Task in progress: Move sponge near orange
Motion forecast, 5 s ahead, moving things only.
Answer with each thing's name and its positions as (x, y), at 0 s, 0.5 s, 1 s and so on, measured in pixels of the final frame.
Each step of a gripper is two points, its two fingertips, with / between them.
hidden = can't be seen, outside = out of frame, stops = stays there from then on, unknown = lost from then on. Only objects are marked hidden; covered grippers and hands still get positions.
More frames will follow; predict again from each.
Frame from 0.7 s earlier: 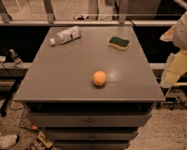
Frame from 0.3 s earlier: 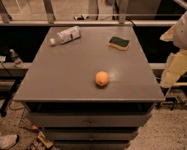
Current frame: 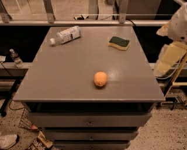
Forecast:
green and yellow sponge: (119, 43) (119, 43) (119, 43) (119, 43) (119, 43) (118, 43) (117, 43) (116, 41) (116, 45) (117, 48) (118, 51)
robot gripper: (157, 74)/(157, 33) (138, 55)/(146, 26) (122, 45)/(133, 26) (117, 49)/(126, 31) (114, 50)/(122, 33) (113, 50)/(120, 35) (114, 47)/(118, 40) (114, 45)/(117, 37) (115, 49)/(117, 40) (117, 53)/(118, 44) (118, 55)/(119, 47)

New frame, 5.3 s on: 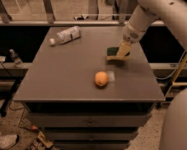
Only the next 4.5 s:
green and yellow sponge: (118, 54) (116, 59) (114, 63) (112, 67) (111, 68) stops
robot gripper: (119, 58)/(120, 49) (117, 63)/(117, 54) (115, 68)/(115, 58) (113, 72)/(113, 62) (112, 73)/(112, 63) (111, 74)/(112, 63) (111, 75)/(112, 61) (113, 81)/(112, 53) (115, 81)/(114, 52) (121, 76)/(122, 45)

